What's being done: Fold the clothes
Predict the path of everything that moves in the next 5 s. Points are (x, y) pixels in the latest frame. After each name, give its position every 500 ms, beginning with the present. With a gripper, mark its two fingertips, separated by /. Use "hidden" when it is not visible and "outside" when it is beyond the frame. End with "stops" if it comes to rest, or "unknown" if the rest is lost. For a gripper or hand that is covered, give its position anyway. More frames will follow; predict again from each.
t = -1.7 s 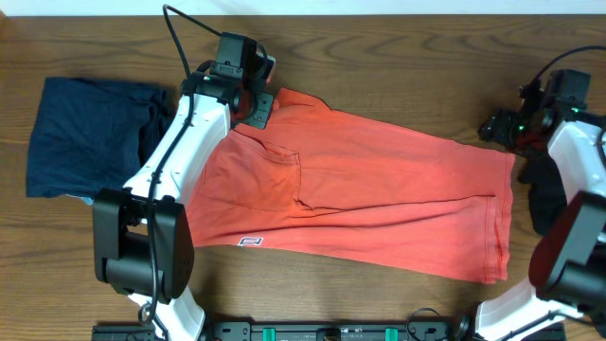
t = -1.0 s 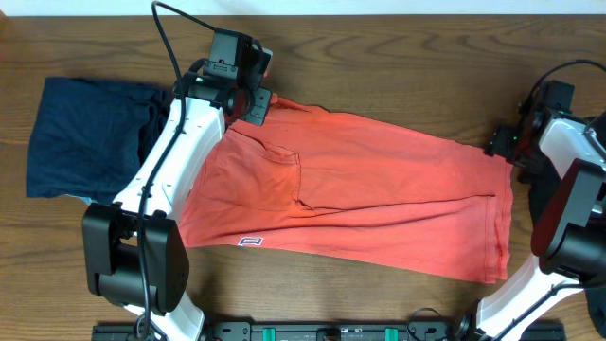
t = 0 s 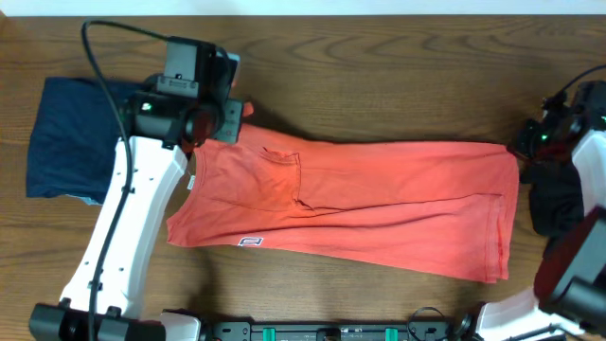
red t-shirt: (348, 199) (347, 210) (345, 217) stops
robot's left gripper: (224, 113)/(225, 114) (209, 175)/(210, 175) (209, 207)/(210, 207) (199, 216)/(200, 216) (197, 213)/(200, 214) (195, 209)/(215, 211) (203, 236)/(230, 236) (214, 244)/(216, 244) (229, 203)/(230, 203) (209, 171)/(250, 180) (230, 195)/(231, 195)
robot's right gripper: (512, 147)/(512, 147) (517, 183)/(518, 183) (522, 205)/(522, 205) (525, 231)/(525, 231) (510, 222)/(543, 240) (488, 185)/(515, 205) (485, 178)/(511, 199) (485, 177)/(512, 197) (486, 175)/(512, 195) (486, 174)/(513, 195) (489, 179)/(508, 194)

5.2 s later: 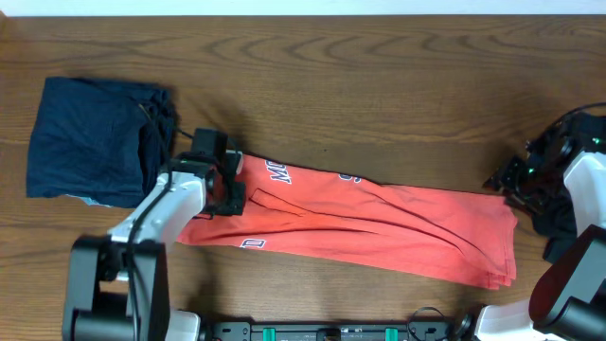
red t-shirt: (343, 217) (328, 215) (320, 214) (320, 214) (320, 214) (319, 212) (318, 210) (309, 208) (297, 207) (297, 207) (301, 203)
robot's left gripper: (233, 204)/(234, 204) (204, 202)/(206, 201) (200, 203)/(205, 202) (190, 205)/(207, 201) (194, 203)/(207, 199) (211, 177)/(217, 177) (252, 189)/(253, 189) (217, 176)/(219, 176) (209, 188)/(231, 184) (190, 152)/(221, 149) (190, 157)/(220, 154)
robot's right gripper: (484, 186)/(504, 202) (478, 193)/(506, 215) (464, 221)/(488, 241) (468, 184)/(486, 196) (470, 188)/(489, 203) (479, 165)/(497, 178) (474, 174)/(493, 188) (470, 202)/(490, 217) (435, 214)/(459, 224) (418, 218)/(437, 222) (427, 222)/(427, 222)

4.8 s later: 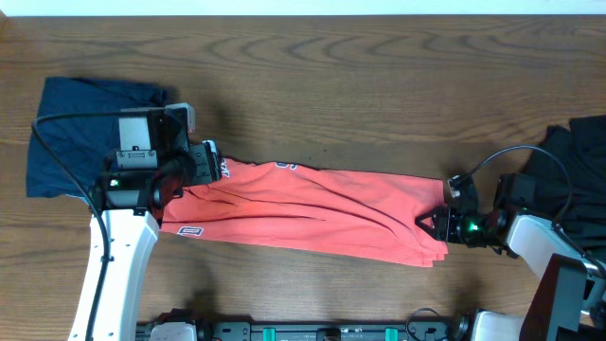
red t-shirt: (297, 207) (307, 198) (310, 191) (295, 191) (291, 191) stops
robot's right gripper: (418, 222)/(427, 223) (446, 202)/(446, 202) (458, 186)/(458, 186) (408, 177)/(408, 177) (380, 177)/(395, 178) (391, 171)/(418, 173) (358, 194)/(390, 191) (375, 196)/(375, 196) (356, 203)/(370, 200) (389, 177)/(418, 179) (408, 179)/(410, 180)

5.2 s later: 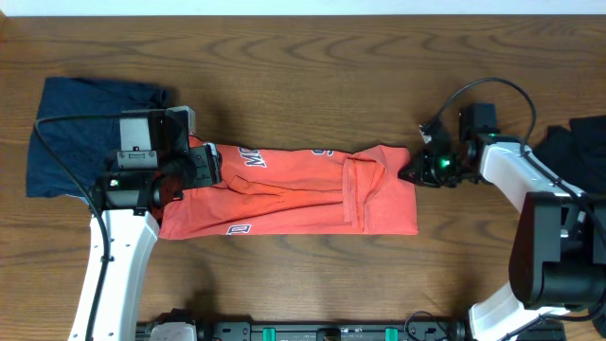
red t-shirt: (288, 190) (288, 190) (288, 190) (288, 190) (290, 190) (303, 189) (316, 187) (313, 187) (308, 188) stops
robot's left gripper: (190, 159)/(220, 156) (190, 158)/(220, 155) (188, 159)/(223, 155) (186, 164)/(225, 159) (186, 164)/(225, 159) (186, 164)/(225, 159) (186, 163)/(225, 159) (186, 163)/(225, 159) (186, 163)/(225, 159) (186, 166)/(225, 162) (189, 180)/(230, 175)
robot's right gripper: (399, 174)/(401, 175) (362, 150)/(364, 150) (394, 141)/(407, 148) (400, 182)/(413, 186) (406, 187)/(406, 187) (456, 174)/(456, 174) (423, 157)/(423, 157) (369, 162)/(370, 162) (336, 170)/(355, 167) (354, 162)/(359, 162) (342, 168)/(342, 168)

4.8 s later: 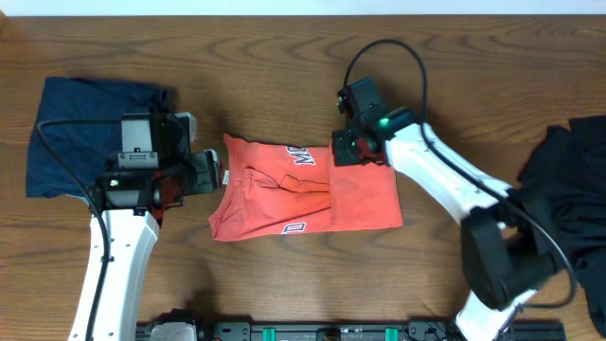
red t-shirt: (308, 188) (308, 188) (310, 190) (315, 195) (309, 203) (289, 203) (307, 205) (323, 207) (326, 203) stops
robot's left gripper: (190, 168)/(221, 165) (201, 189)/(243, 184) (228, 191)/(263, 191) (263, 192)/(268, 193) (250, 206)/(252, 206) (252, 187)/(254, 187) (294, 187)/(296, 188) (328, 192)/(345, 200) (334, 193)/(353, 199) (274, 179)/(275, 179) (271, 177)/(272, 177)
robot's right gripper: (344, 154)/(344, 154) (341, 168)/(341, 168) (341, 168)/(341, 168) (341, 168)/(341, 168) (358, 167)/(358, 167) (358, 179)/(359, 179) (357, 197)/(358, 197) (356, 198)/(361, 198) (374, 179)/(390, 178) (323, 183)/(331, 178) (368, 204)/(373, 202)

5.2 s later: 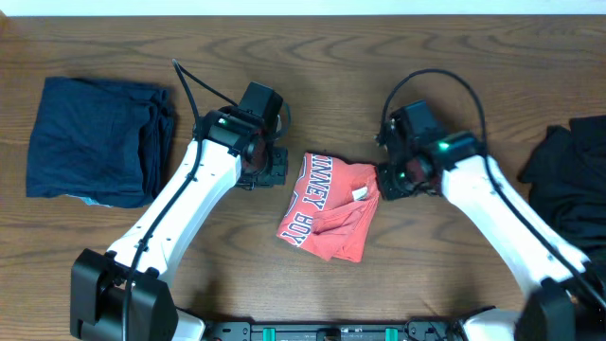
red t-shirt: (330, 207) (344, 212) (358, 218) (366, 220) (366, 220) (362, 217) (356, 213) (351, 209) (338, 198) stops
robot's left gripper: (273, 176)/(274, 176) (273, 176)/(276, 176) (274, 174)/(278, 174) (273, 174)/(279, 174) (278, 179)/(306, 181) (314, 206)/(331, 208) (354, 230)/(355, 231) (335, 236)/(336, 236) (316, 164)/(317, 164) (286, 181)/(325, 178) (280, 211)/(320, 199)
robot's right gripper: (378, 187)/(389, 185) (319, 210)/(330, 202) (388, 208)/(398, 206) (382, 222)/(382, 221) (379, 192)/(386, 191) (370, 210)/(373, 210) (383, 181)/(389, 181) (387, 172)/(395, 171) (368, 192)/(369, 192) (367, 197)/(373, 195) (363, 187)/(365, 187)

